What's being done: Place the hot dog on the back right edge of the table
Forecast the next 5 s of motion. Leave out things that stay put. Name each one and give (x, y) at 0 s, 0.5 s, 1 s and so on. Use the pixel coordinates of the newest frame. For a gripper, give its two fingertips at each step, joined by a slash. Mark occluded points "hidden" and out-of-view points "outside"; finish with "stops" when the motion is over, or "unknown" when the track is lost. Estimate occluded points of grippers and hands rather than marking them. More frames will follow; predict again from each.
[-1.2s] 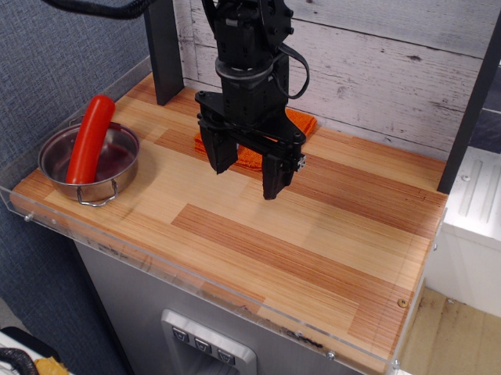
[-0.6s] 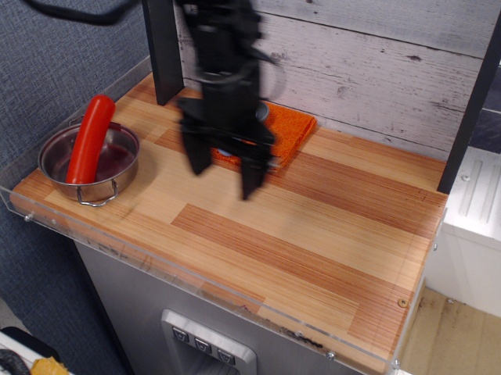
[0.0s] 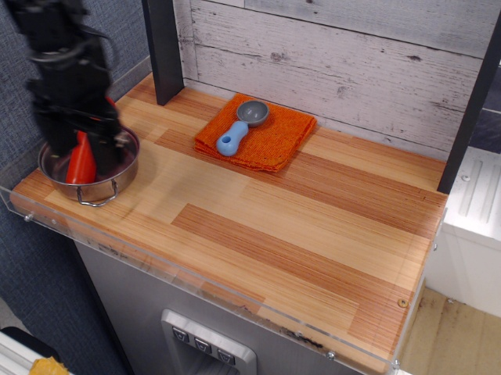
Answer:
red hot dog: (89, 141) (90, 141) (95, 142) (101, 143) (112, 142) (123, 116) (219, 52) (348, 104) (403, 172) (387, 180) (377, 181)
silver pot with two handles: (89, 162) (89, 163) (90, 163) (91, 164) (102, 168) stops
black robot gripper: (61, 155)/(106, 175) (37, 148)/(82, 168) (56, 151)/(99, 169) (74, 153)/(117, 171) (85, 163)/(127, 177) (96, 144)/(133, 157) (195, 85)/(232, 97) (322, 137)/(360, 149) (375, 203)/(416, 211) (362, 212)/(406, 213) (342, 205)/(399, 208)

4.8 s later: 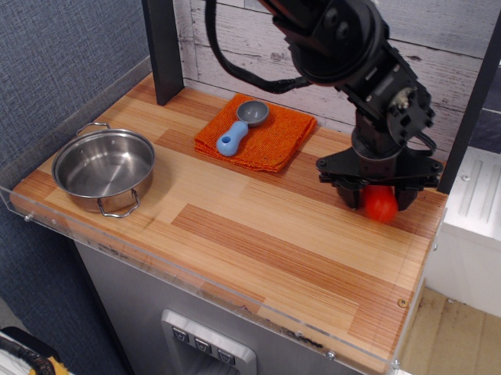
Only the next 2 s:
red hot dog: (380, 174) (375, 190) (387, 198) stops
black robot gripper: (353, 208)/(402, 209) (328, 191)/(393, 196) (311, 135)/(380, 140) (256, 160)/(324, 172) (242, 173)/(305, 190)

